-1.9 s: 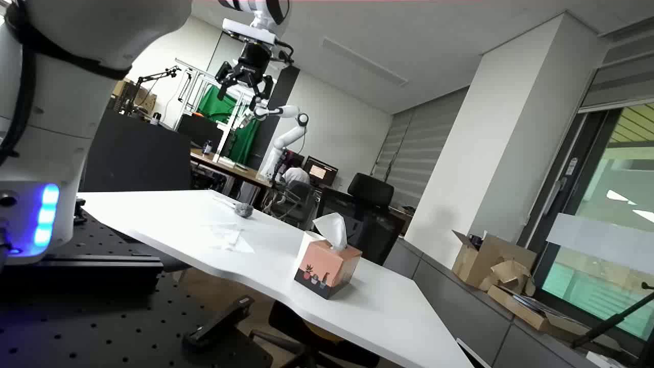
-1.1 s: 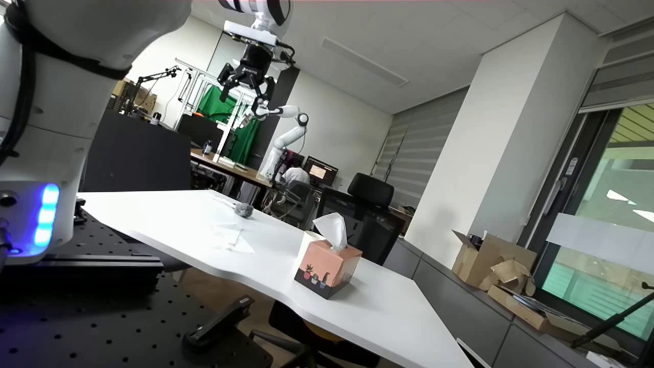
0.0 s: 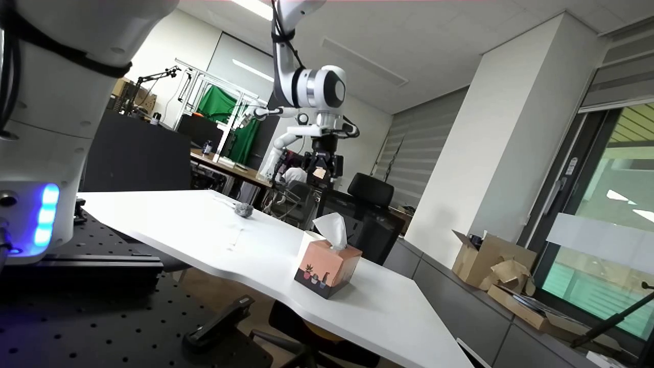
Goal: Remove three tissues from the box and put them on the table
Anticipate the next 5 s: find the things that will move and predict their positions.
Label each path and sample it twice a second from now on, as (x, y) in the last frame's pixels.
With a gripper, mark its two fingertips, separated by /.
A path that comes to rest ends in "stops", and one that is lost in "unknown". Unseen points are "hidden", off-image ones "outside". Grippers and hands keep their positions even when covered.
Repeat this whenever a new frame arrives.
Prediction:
white tissue: (332, 229) (332, 229) (332, 229) (332, 229) (333, 230) (333, 231) (318, 220) (303, 209) (273, 207) (237, 218) (224, 226)
gripper: (329, 188)/(310, 183) (334, 213)/(320, 207) (333, 212)/(319, 207) (329, 220)/(314, 213) (331, 226)/(321, 222) (331, 226)/(330, 225) (328, 212)/(328, 212) (314, 186)/(314, 186) (266, 187)/(266, 187) (223, 203)/(222, 202) (212, 214)/(196, 210)

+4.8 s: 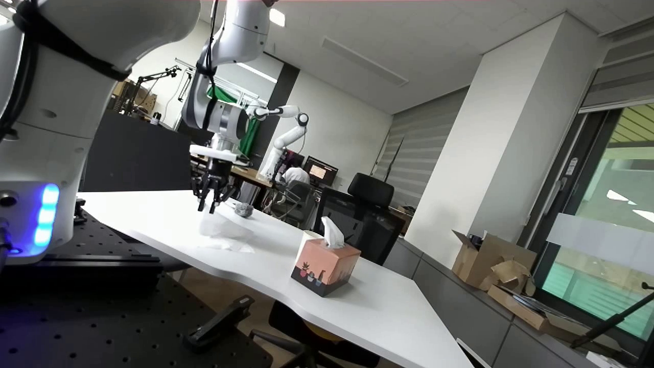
white tissue: (332, 233) (332, 233) (332, 233) (332, 233) (332, 233) (332, 233) (333, 232) (333, 232) (334, 231) (323, 228) (300, 222)
gripper: (213, 212)/(203, 209) (220, 214)/(196, 209) (250, 213)/(223, 208) (270, 216)/(243, 213) (305, 220)/(280, 221) (327, 215)/(304, 219) (337, 210)/(314, 217) (341, 214)/(322, 221) (338, 221)/(331, 223) (327, 218)/(327, 218) (316, 197)/(316, 197)

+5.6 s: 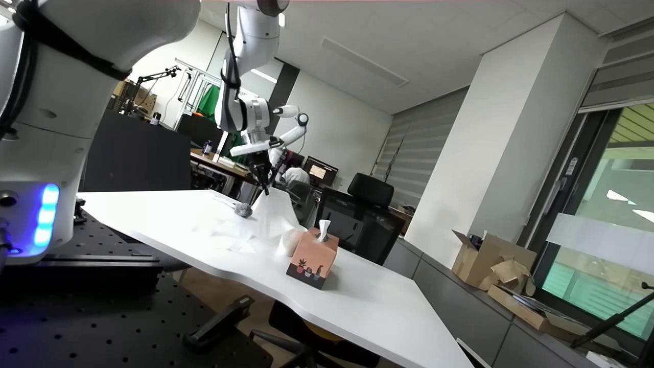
white tissue: (273, 215) (231, 227) (222, 230) stops
white tissue: (323, 230) (323, 230) (323, 230) (323, 230) (323, 230) (323, 230) (323, 230) (323, 230) (323, 230) (323, 226) (299, 222)
gripper: (268, 194)/(267, 194) (222, 209)/(221, 209) (203, 213)/(201, 214) (209, 209)/(193, 207) (261, 195)/(238, 192) (308, 204)/(284, 205) (333, 214)/(309, 215) (339, 219)/(315, 217) (332, 225)/(320, 223) (324, 221)/(323, 221) (305, 193)/(305, 193)

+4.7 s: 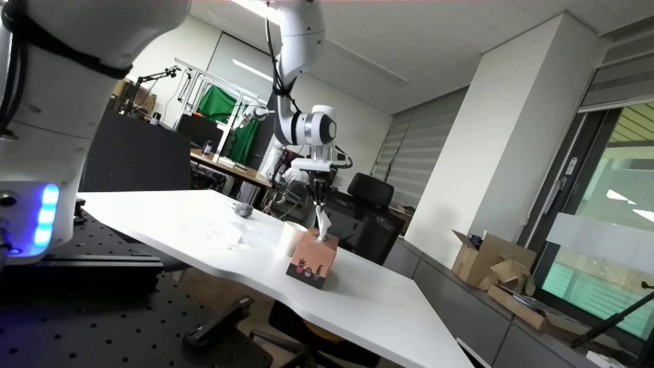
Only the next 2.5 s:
white tissue: (323, 223) (278, 222) (233, 221) (215, 224) stops
pink and black tissue box: (313, 259) (307, 255) (302, 251) stops
white paper cup: (291, 239) (283, 235) (275, 231) stops
gripper: (320, 211)/(320, 211) (281, 180)/(281, 180) (214, 187)/(214, 187) (186, 210)/(179, 209) (205, 204)/(186, 199) (248, 184)/(225, 177)

